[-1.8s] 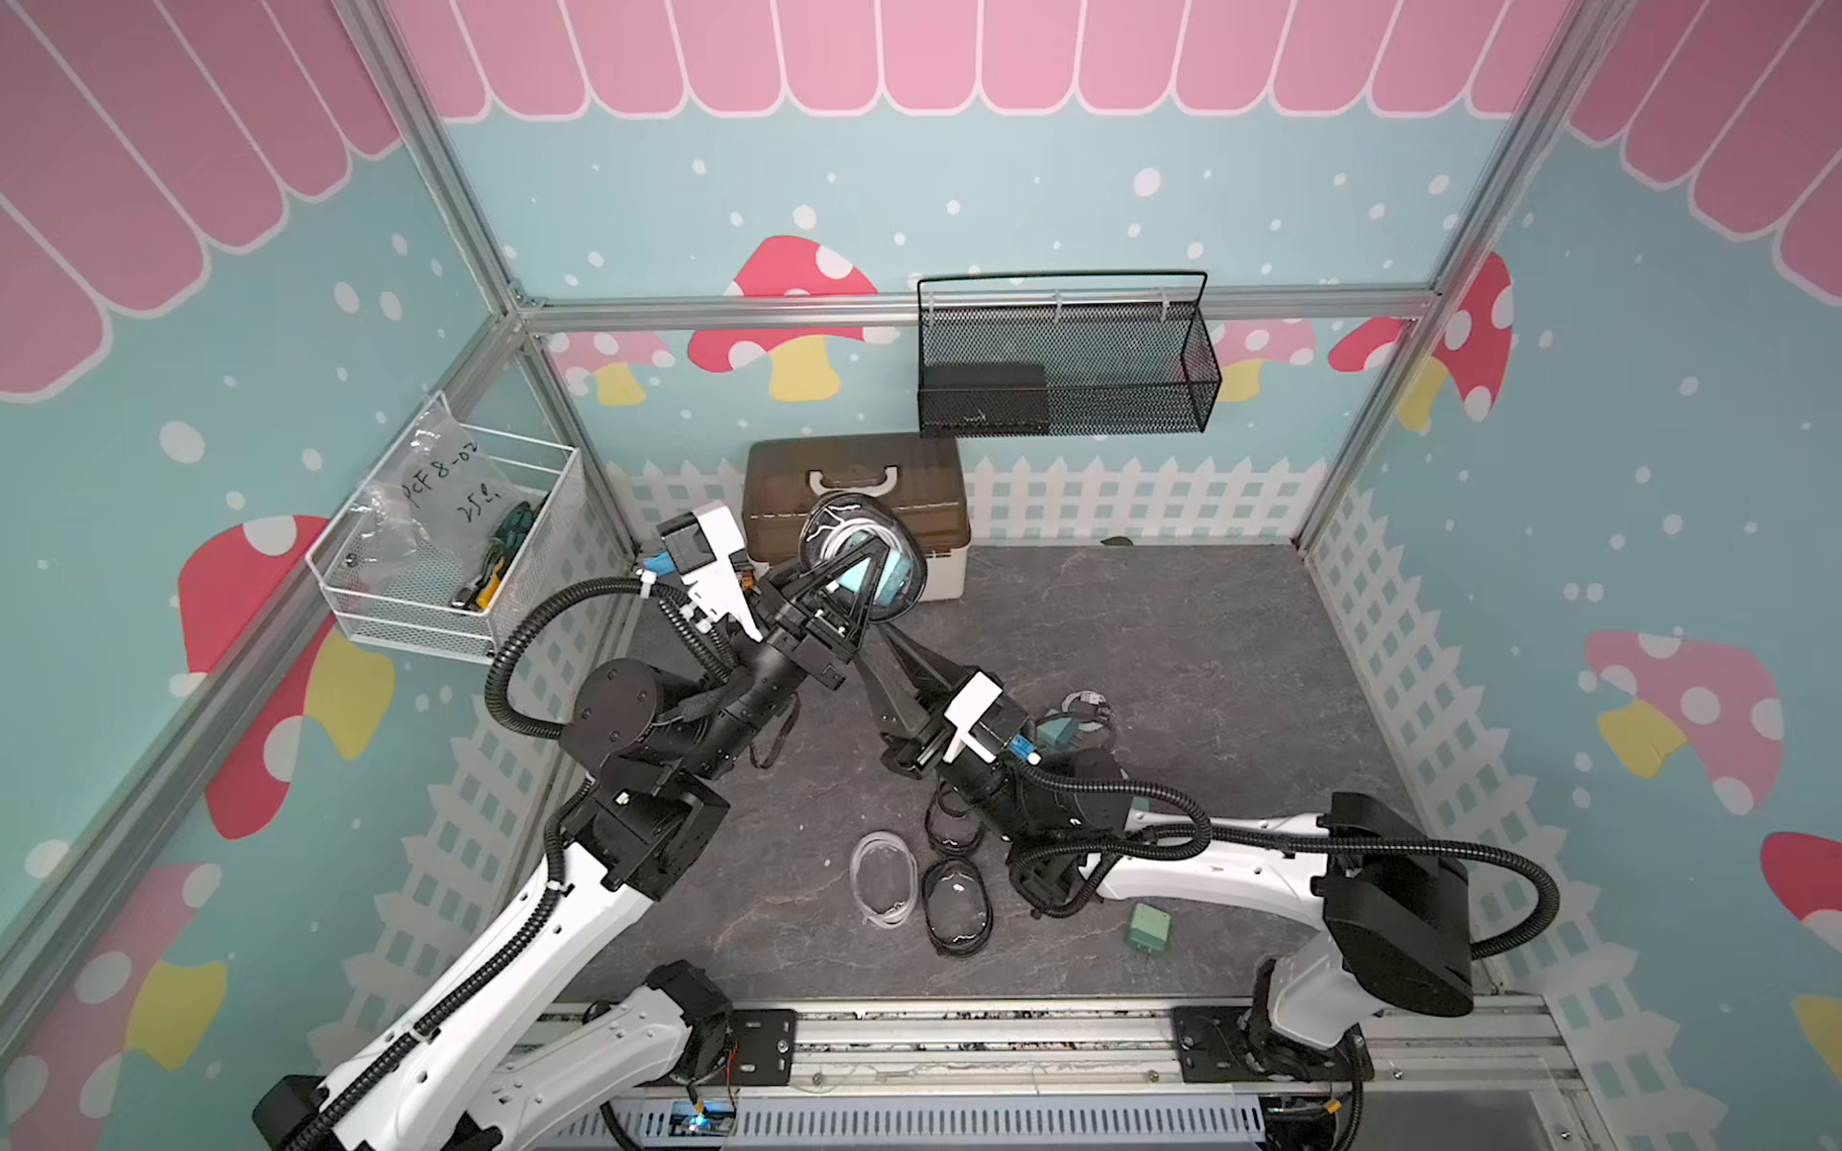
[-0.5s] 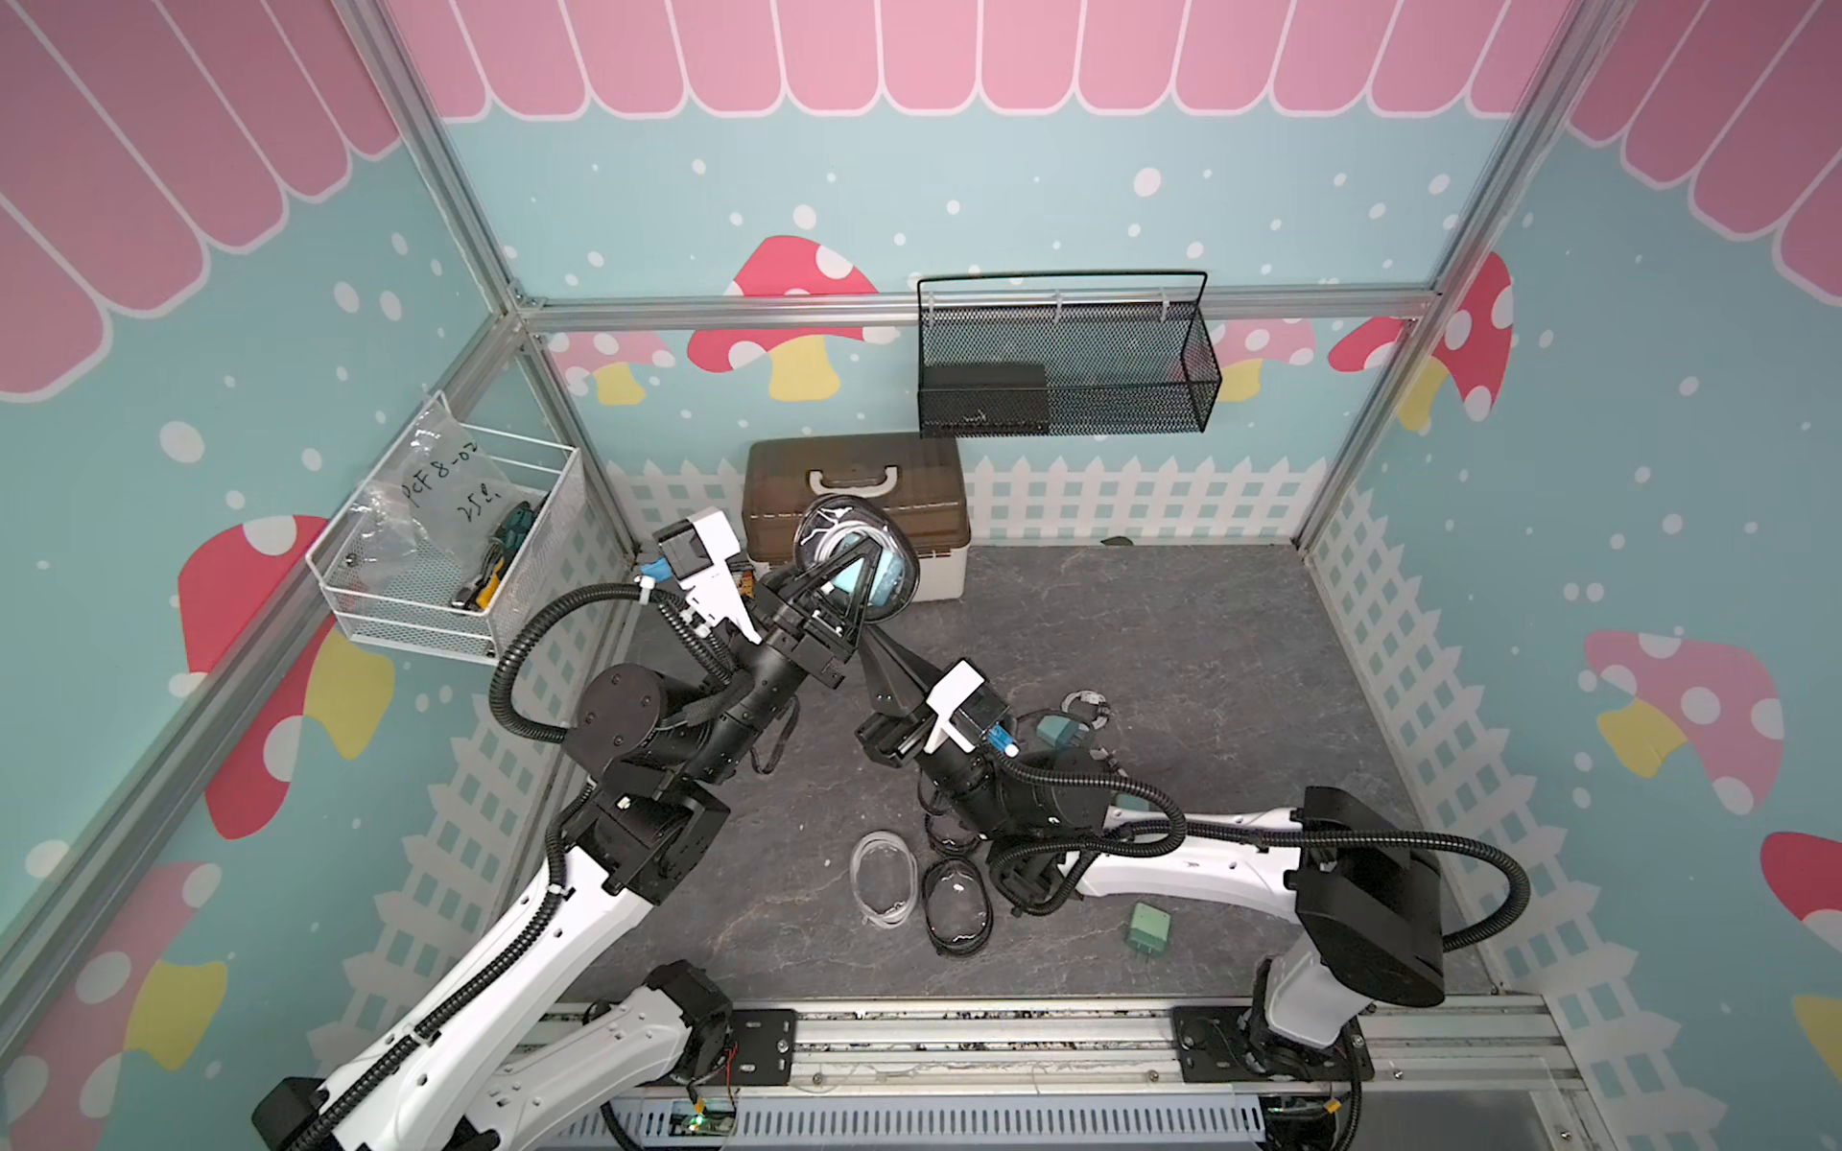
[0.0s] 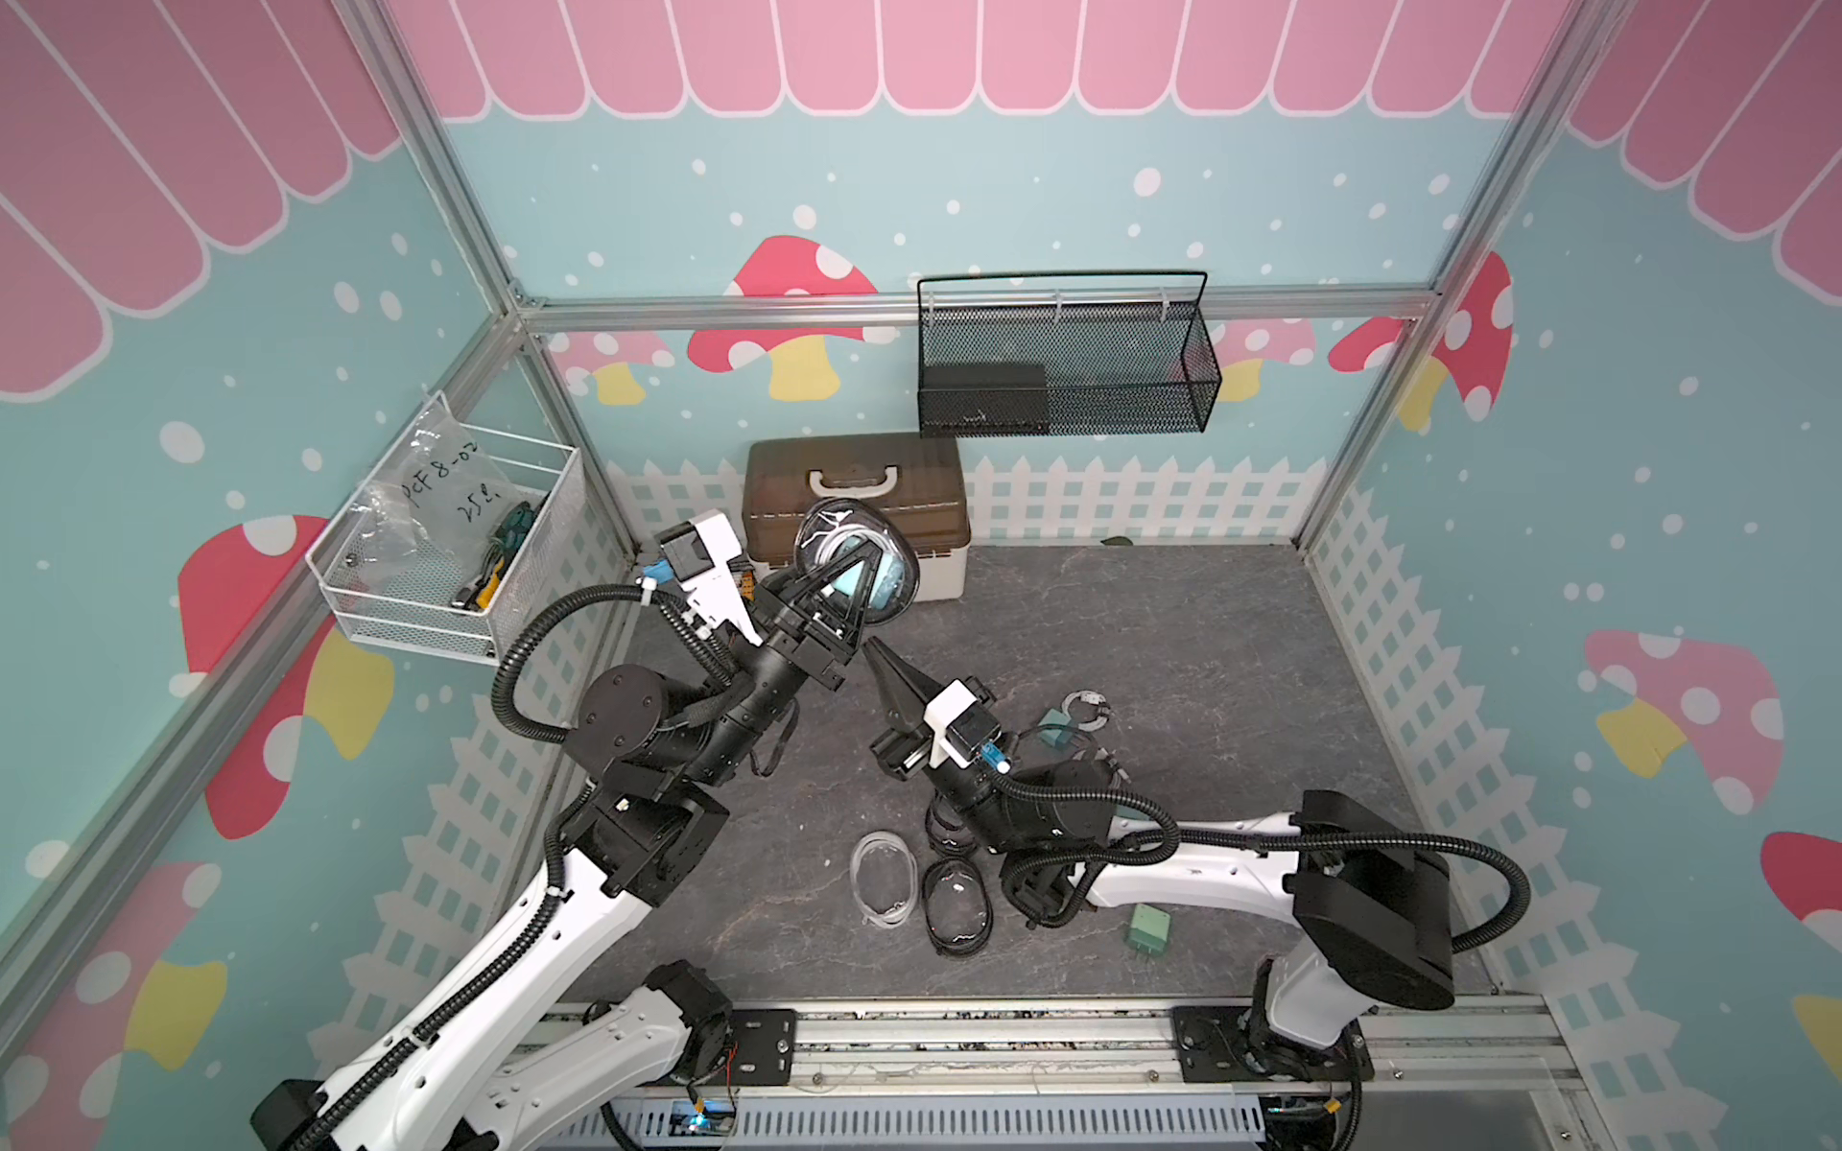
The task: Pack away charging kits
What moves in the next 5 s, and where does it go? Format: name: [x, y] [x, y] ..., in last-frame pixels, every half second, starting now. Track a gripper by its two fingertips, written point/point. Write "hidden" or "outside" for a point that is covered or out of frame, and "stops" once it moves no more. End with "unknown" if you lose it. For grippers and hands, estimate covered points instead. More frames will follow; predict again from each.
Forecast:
black zip case with teal charger and white cable: [858, 561] [855, 558] [843, 550] [836, 546] [831, 544] [840, 558] [823, 561] [838, 581] [947, 673] [958, 645] [961, 679]
left gripper: [869, 547]/[878, 555] [866, 541]/[875, 550] [855, 532]/[864, 541] [847, 526]/[856, 535] [842, 527]/[851, 535] [852, 541]/[861, 550] [832, 541]/[843, 550] [849, 564]/[858, 573] [958, 662]/[964, 673] [973, 642]/[978, 653] [976, 676]/[981, 688]
right gripper: [864, 645]/[869, 636] [855, 642]/[881, 616] [849, 624]/[864, 610] [842, 618]/[854, 607] [839, 617]/[850, 606] [846, 624]/[858, 616] [863, 630]/[872, 619] [909, 653]/[984, 593] [964, 734]/[1004, 670] [961, 719]/[996, 659] [978, 728]/[1001, 662]

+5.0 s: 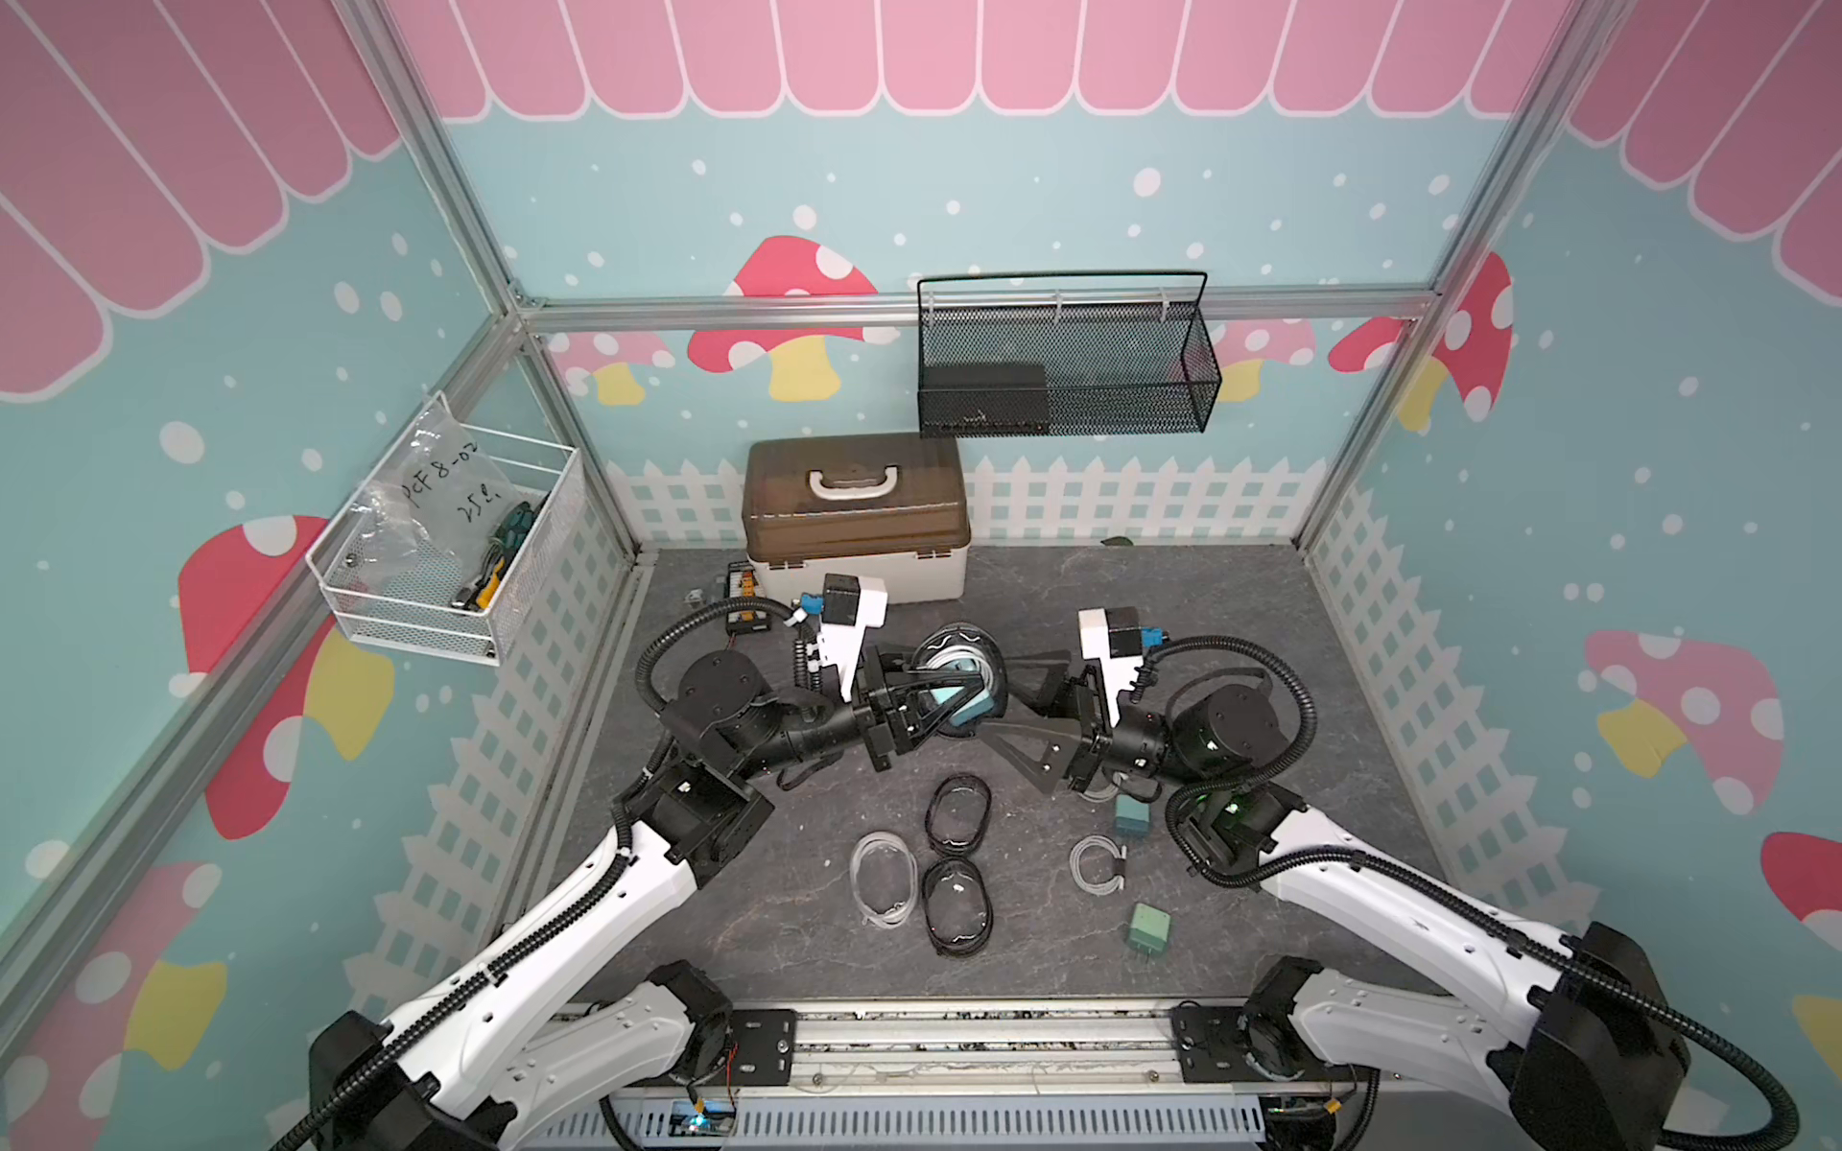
black zip case with teal charger and white cable: [961, 679] [947, 670] [939, 673] [942, 670] [945, 665] [945, 654] [917, 629] [882, 594] [868, 587] [864, 585] [856, 573]
left gripper: [976, 676]/[981, 688] [967, 668]/[973, 679] [964, 678]/[968, 692] [968, 681]/[970, 695] [970, 675]/[973, 689] [965, 657]/[968, 671] [937, 628]/[943, 642] [905, 589]/[910, 601] [891, 579]/[899, 590] [887, 574]/[896, 585] [877, 565]/[885, 576]
right gripper: [978, 728]/[1001, 662] [973, 708]/[993, 668] [970, 703]/[983, 665] [970, 699]/[985, 661] [976, 691]/[990, 655] [976, 680]/[998, 645] [969, 679]/[991, 631] [881, 708]/[909, 666] [875, 686]/[904, 646] [869, 668]/[895, 637] [862, 646]/[883, 626]

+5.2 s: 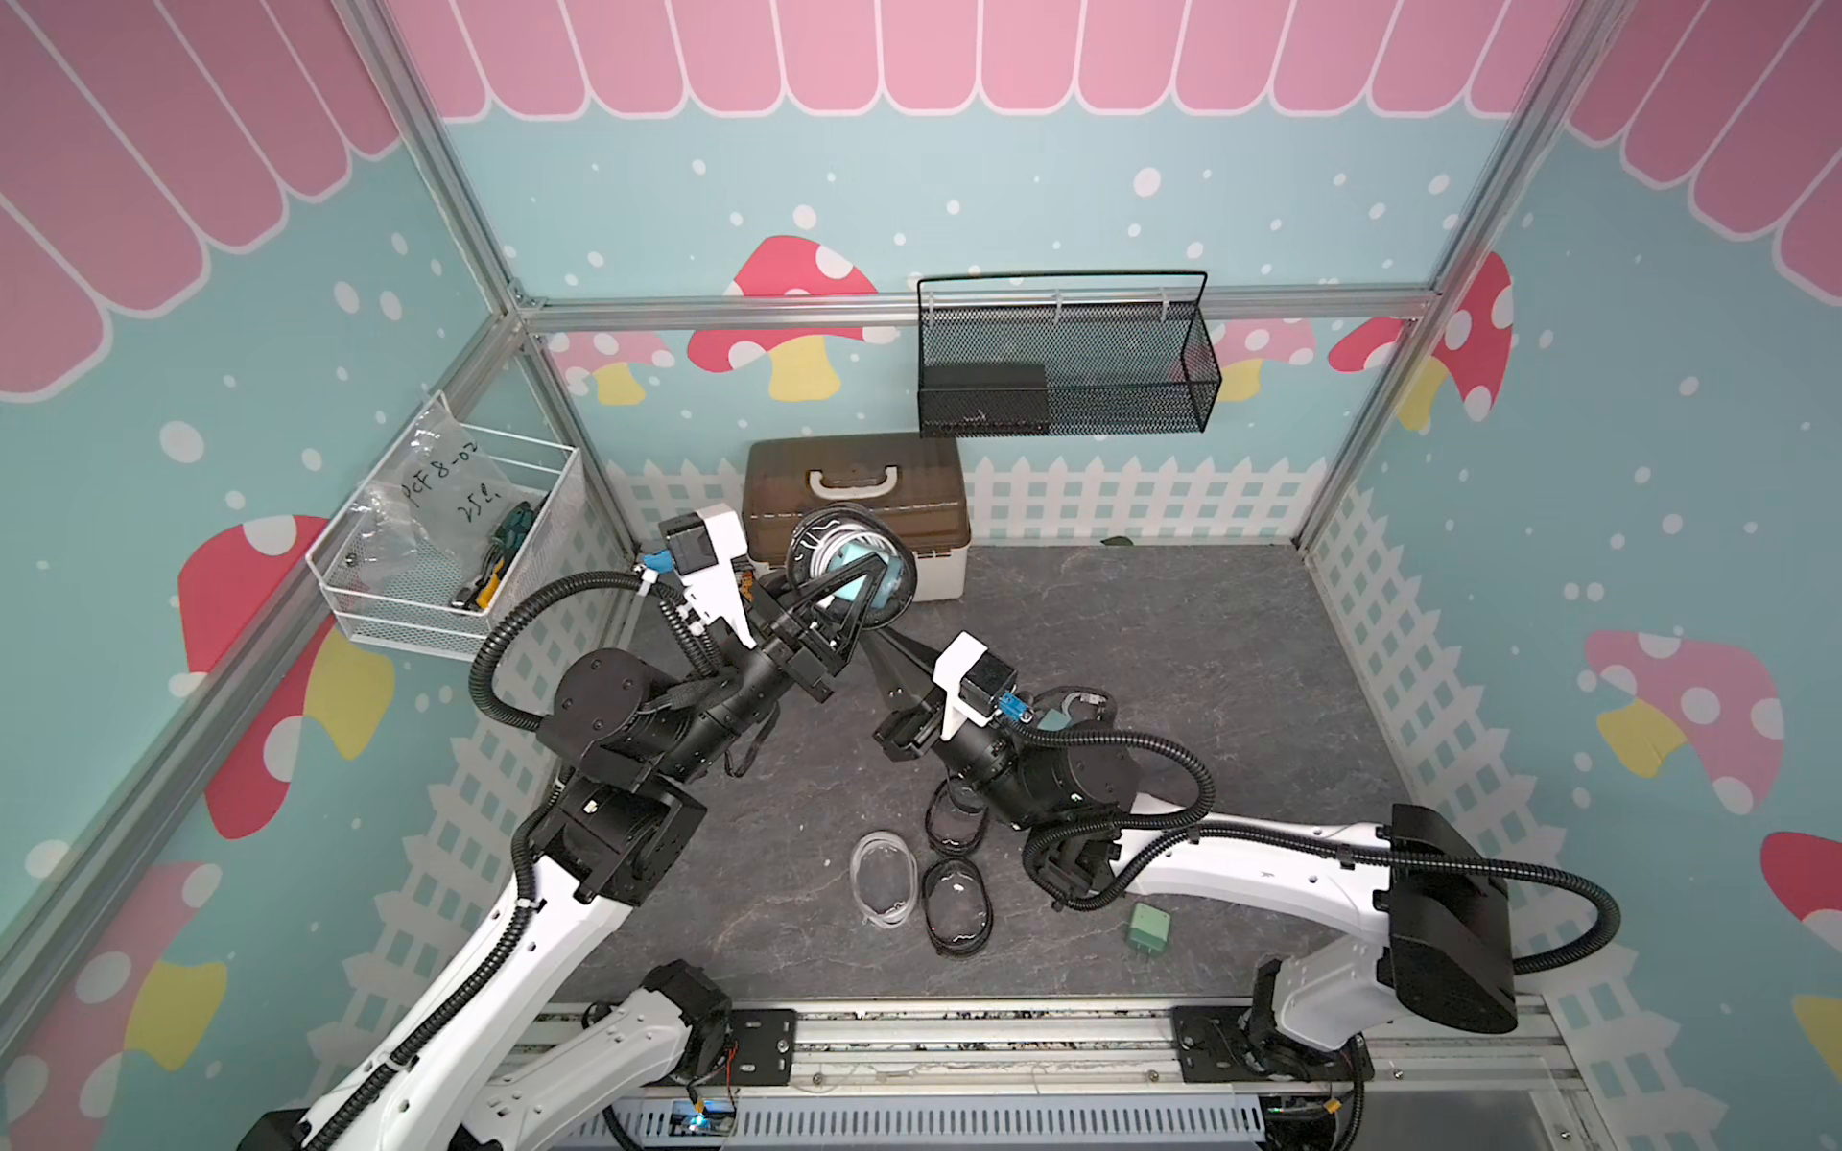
black zip case with teal charger and white cable: [852, 567] [858, 581] [844, 578] [834, 574] [813, 570] [809, 570] [809, 567] [803, 558] [803, 563] [808, 573] [835, 601]
left gripper: [872, 561]/[881, 573] [878, 575]/[887, 587] [865, 569]/[874, 581] [854, 563]/[862, 575] [833, 557]/[842, 568] [829, 555]/[838, 567] [826, 552]/[835, 564] [823, 544]/[832, 552] [822, 546]/[832, 555] [826, 557]/[836, 566] [856, 592]/[864, 604]
right gripper: [861, 636]/[878, 622] [881, 639]/[892, 630] [872, 656]/[893, 631] [847, 657]/[875, 627] [825, 639]/[851, 618] [823, 638]/[860, 609] [823, 630]/[852, 610] [820, 624]/[838, 610] [829, 619]/[846, 607] [855, 609]/[867, 601] [893, 626]/[900, 619]

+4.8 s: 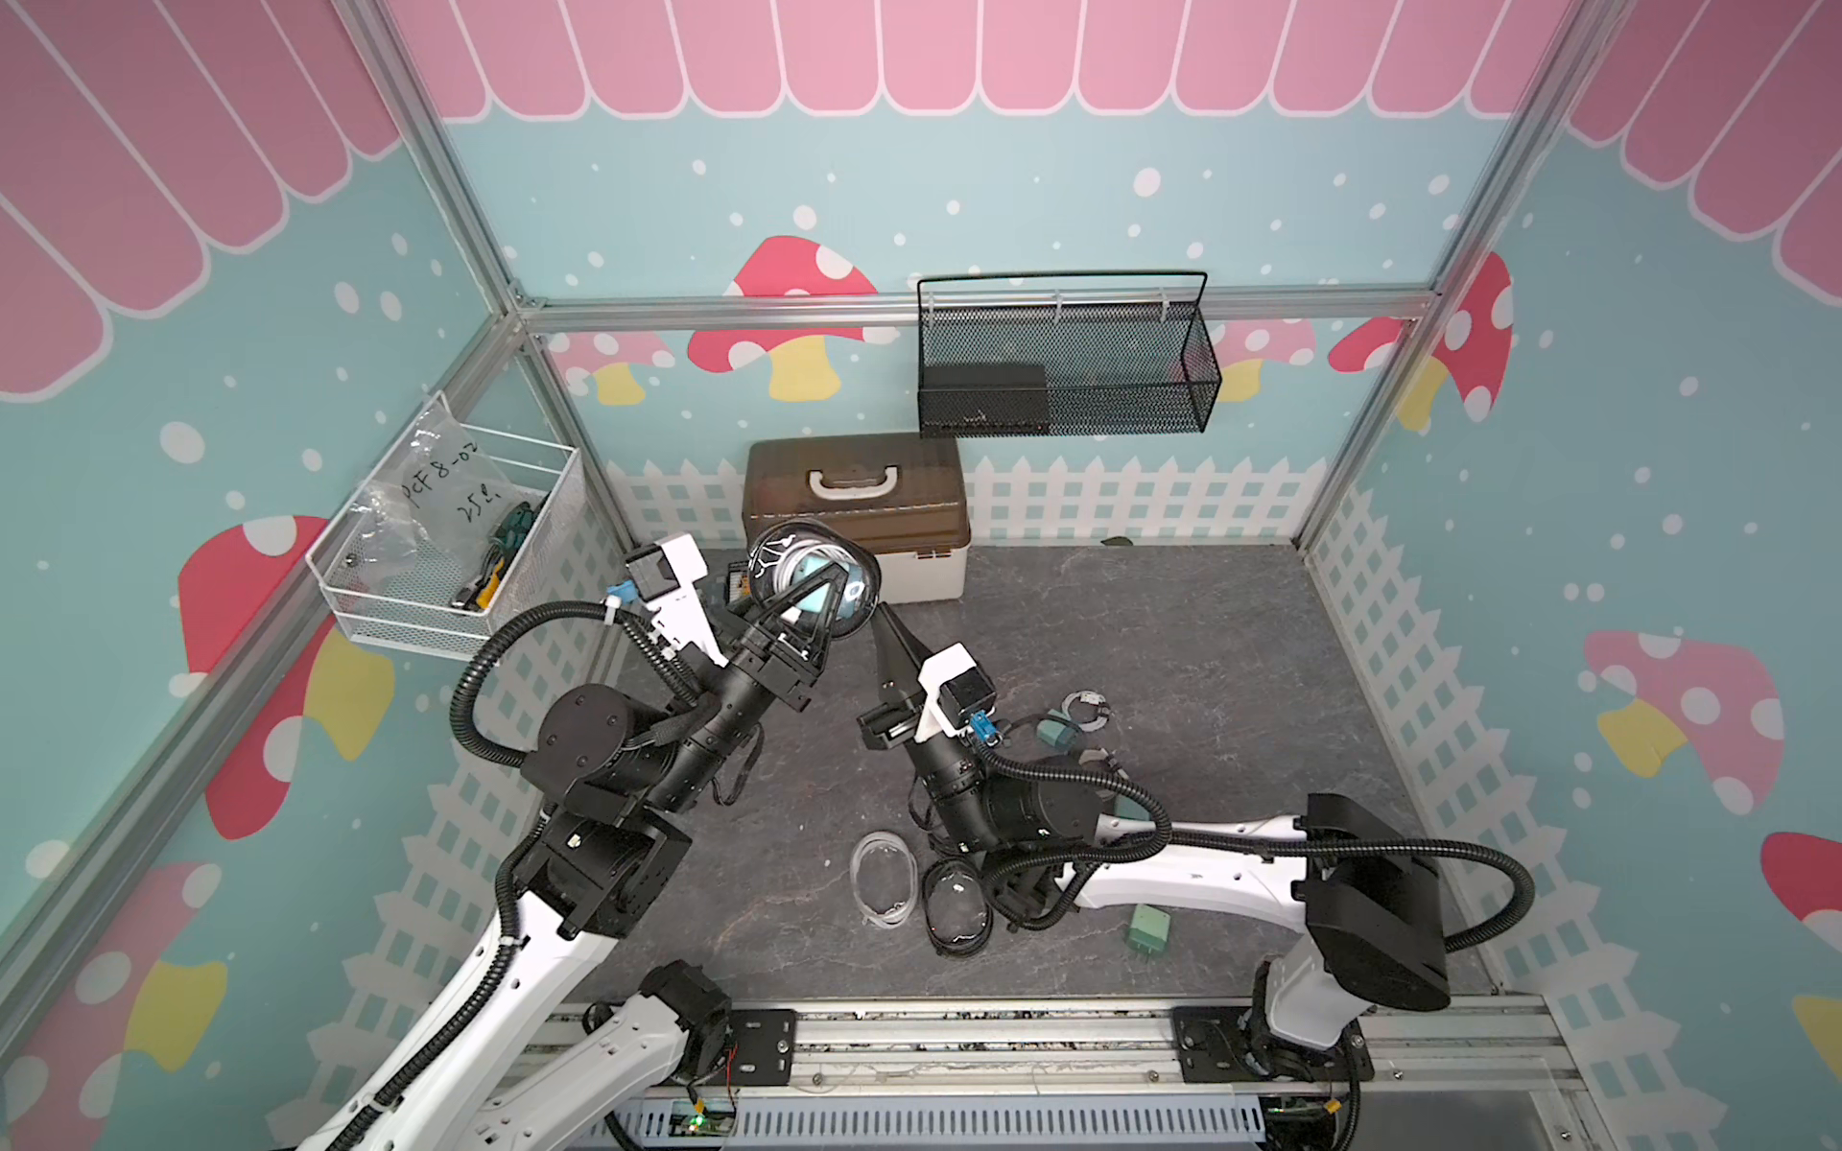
black zip case with teal charger and white cable: [815, 581] [866, 630] [904, 691] [924, 731] [944, 757] [956, 740] [973, 679] [935, 644] [924, 627] stops
left gripper: [835, 567]/[843, 578] [889, 630]/[895, 642] [924, 693]/[927, 708] [944, 737]/[944, 751] [964, 768]/[964, 780] [981, 754]/[981, 765] [984, 757]/[981, 765] [987, 675]/[997, 687] [958, 668]/[970, 676] [948, 651]/[958, 661] [937, 635]/[947, 646]
right gripper: [872, 607]/[881, 601] [924, 653]/[930, 645] [953, 696]/[958, 691] [973, 716]/[976, 711] [981, 716]/[984, 711] [981, 688]/[987, 682] [1001, 633]/[1007, 624] [966, 613]/[972, 604] [967, 587]/[978, 578] stops

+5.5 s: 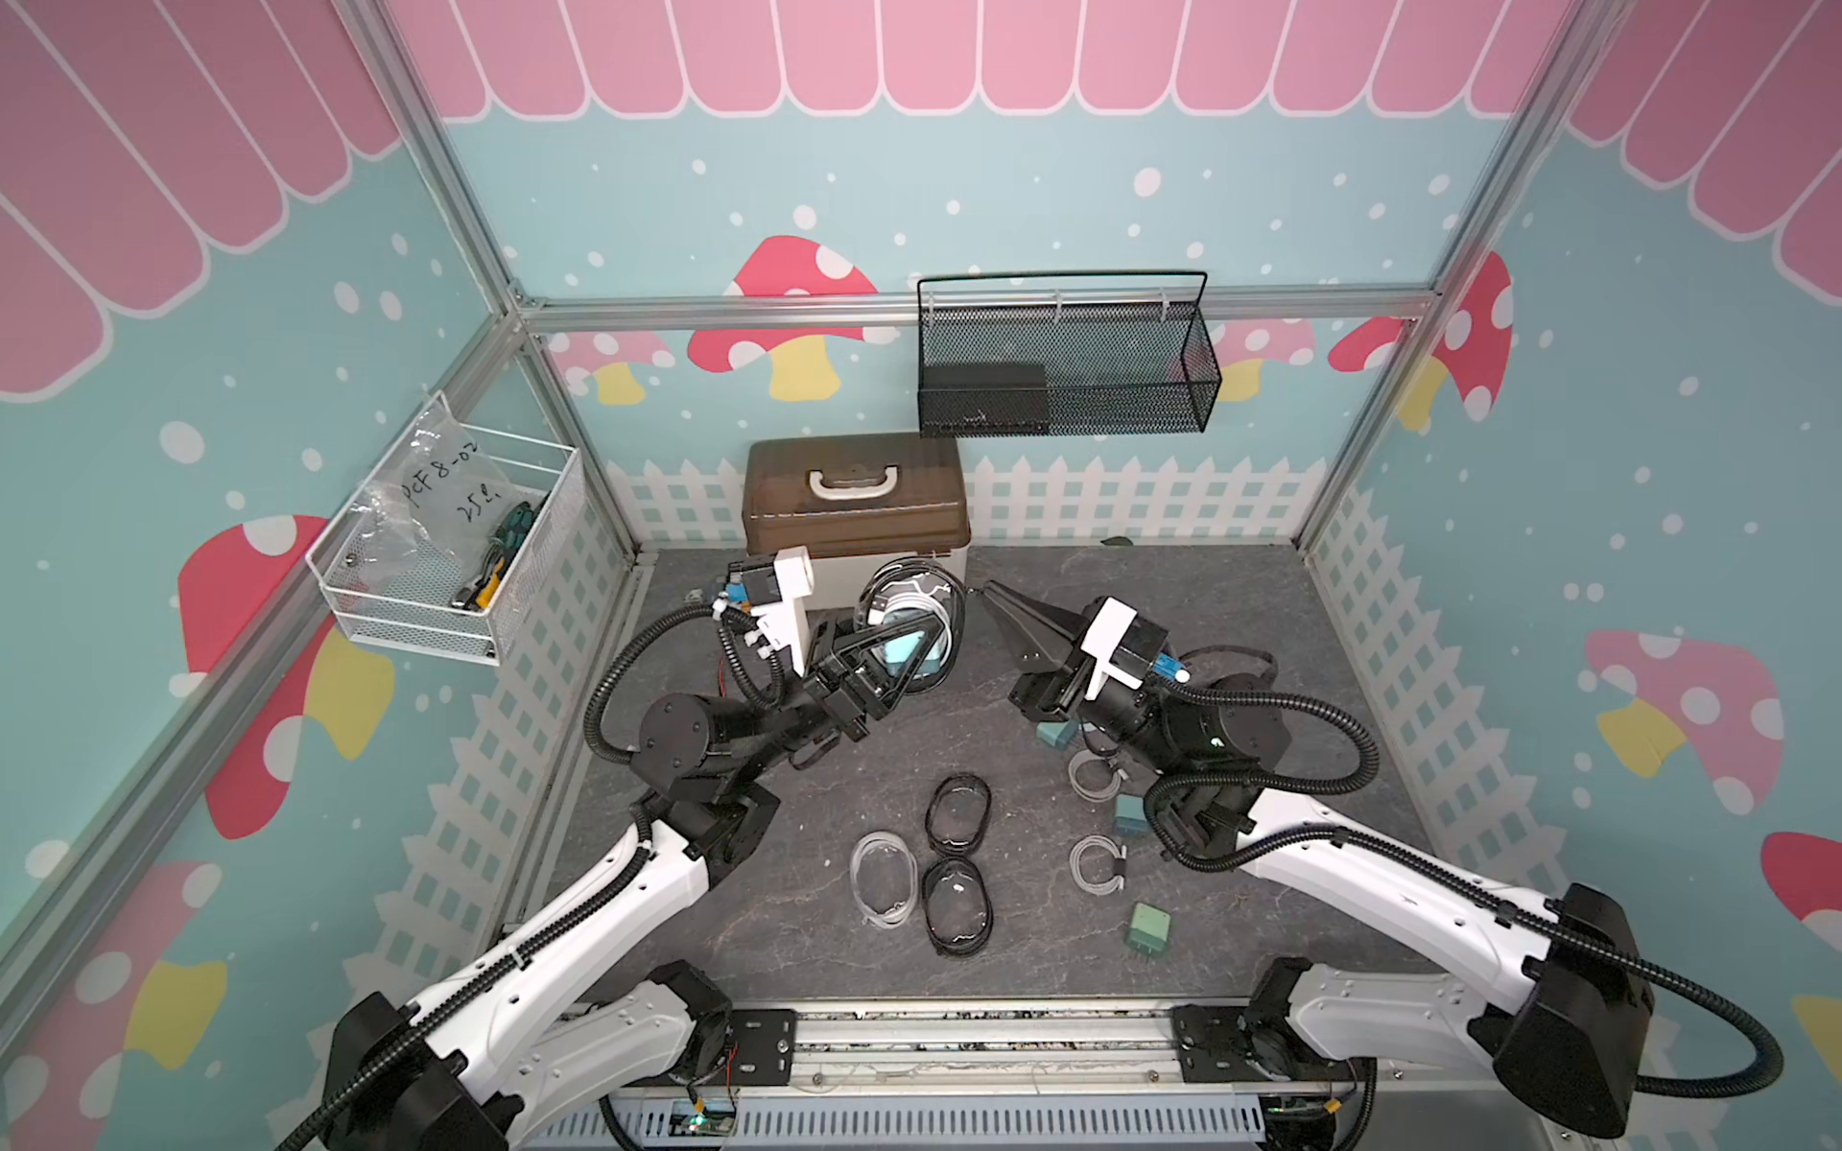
black zip case with teal charger and white cable: [910, 624] [913, 660] [915, 696] [941, 734] [961, 668] [968, 703] [973, 713] [976, 709] [976, 703] [976, 702] [971, 718]
left gripper: [927, 619]/[935, 630] [937, 656]/[941, 667] [947, 693]/[947, 705] [964, 740]/[964, 751] [978, 676]/[976, 691] [985, 707]/[982, 726] [991, 716]/[988, 736] [993, 711]/[990, 732] [993, 706]/[990, 726] [993, 705]/[990, 725] [991, 721]/[988, 739]
right gripper: [978, 590]/[987, 578] [973, 615]/[980, 607] [970, 636]/[976, 630] [993, 607]/[999, 599] [1013, 702]/[1068, 622] [1030, 712]/[1072, 648] [1019, 727]/[1051, 671] [1014, 727]/[1034, 679] [1011, 700]/[1019, 679] [1001, 682]/[1007, 672] [983, 691]/[988, 677]

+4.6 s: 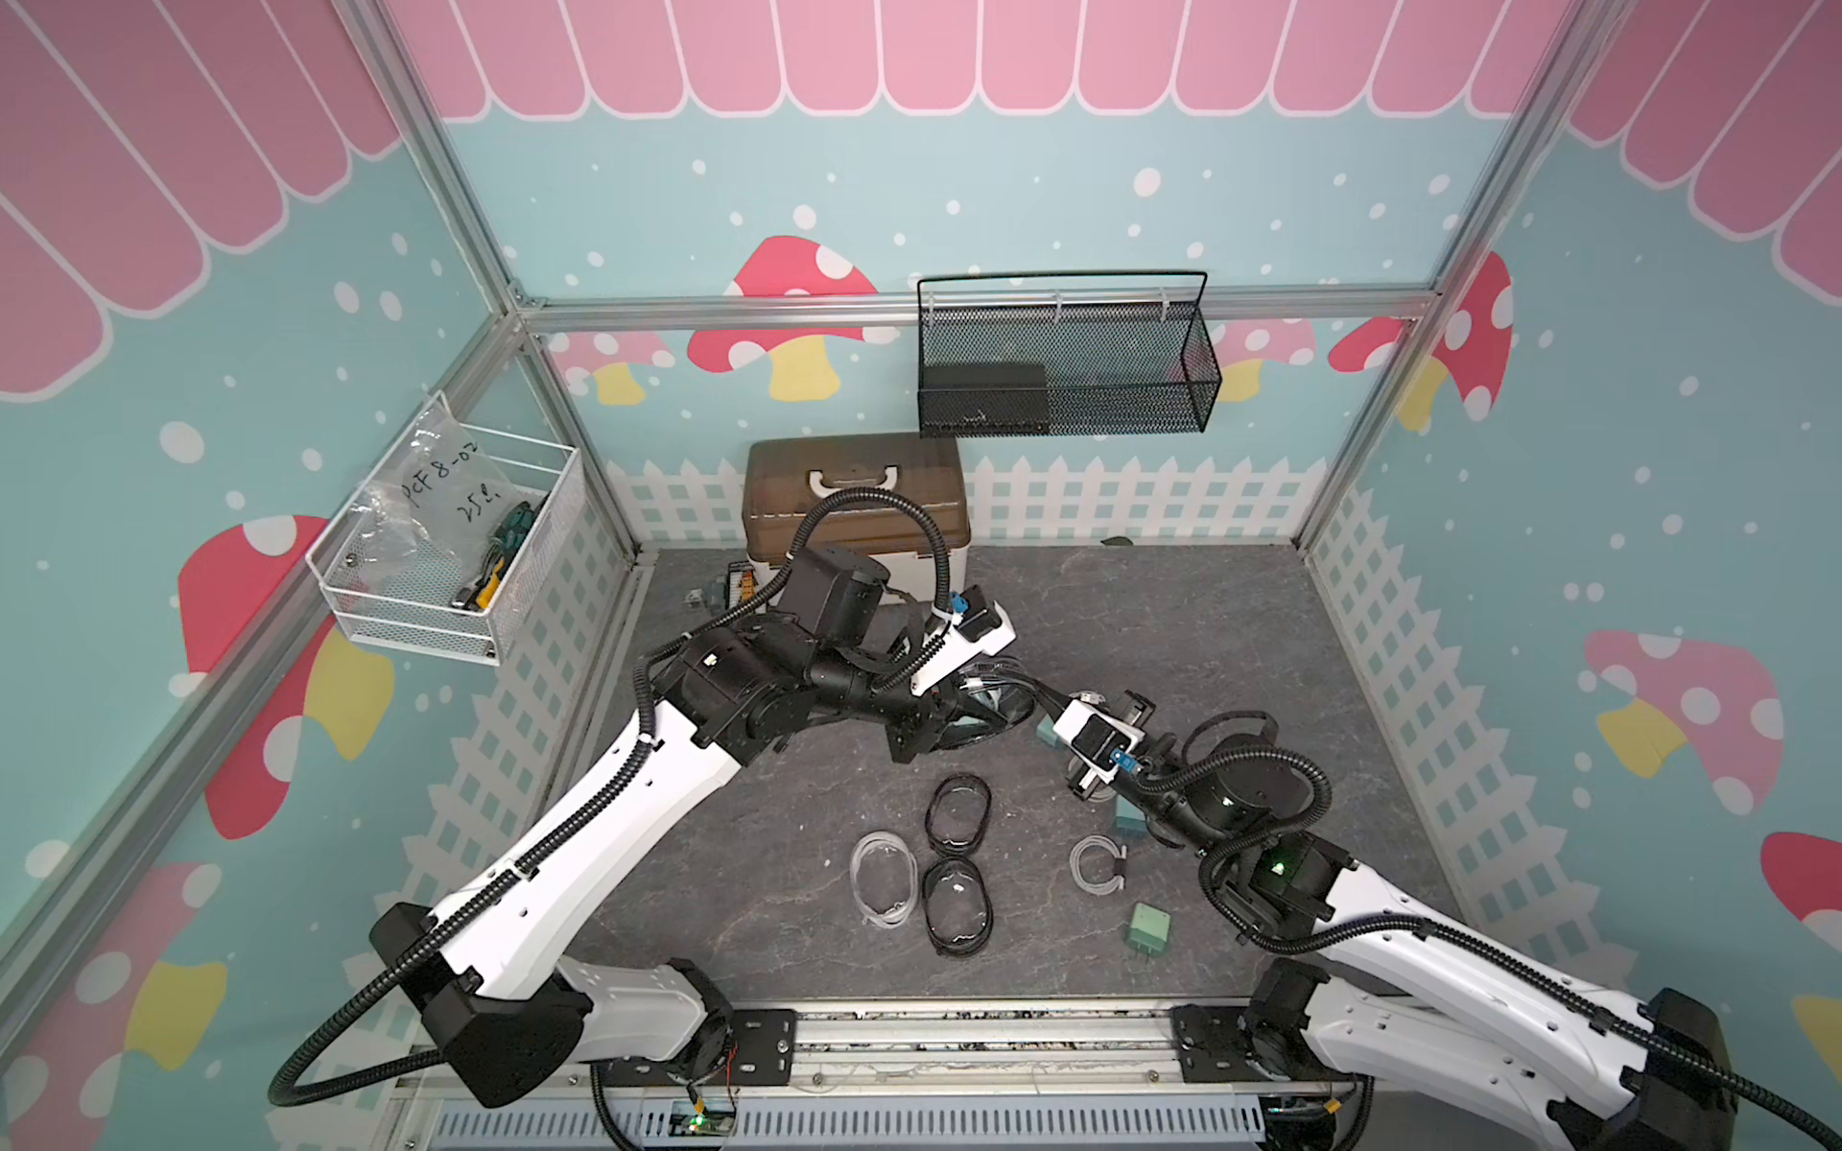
black zip case with teal charger and white cable: [976, 702] [970, 722] [973, 737] [971, 730] [897, 695] [835, 719] [832, 751] stops
left gripper: [993, 705]/[990, 725] [990, 725]/[987, 742] [993, 742]/[987, 760] [991, 738]/[985, 756] [918, 700]/[910, 714] [843, 716]/[838, 731] [846, 702]/[849, 757] [918, 728]/[909, 771] [1025, 727]/[1006, 751] [1054, 725]/[1030, 743] [1056, 722]/[1030, 742]
right gripper: [999, 679]/[1004, 670] [978, 693]/[984, 679] [978, 734]/[1004, 696] [972, 723]/[1000, 686] [995, 754]/[1015, 695] [1036, 754]/[1071, 719] [1083, 744]/[1104, 726] [1118, 707]/[1141, 704] [1162, 720]/[1183, 718] [1176, 730]/[1196, 727] [1177, 731]/[1197, 728]

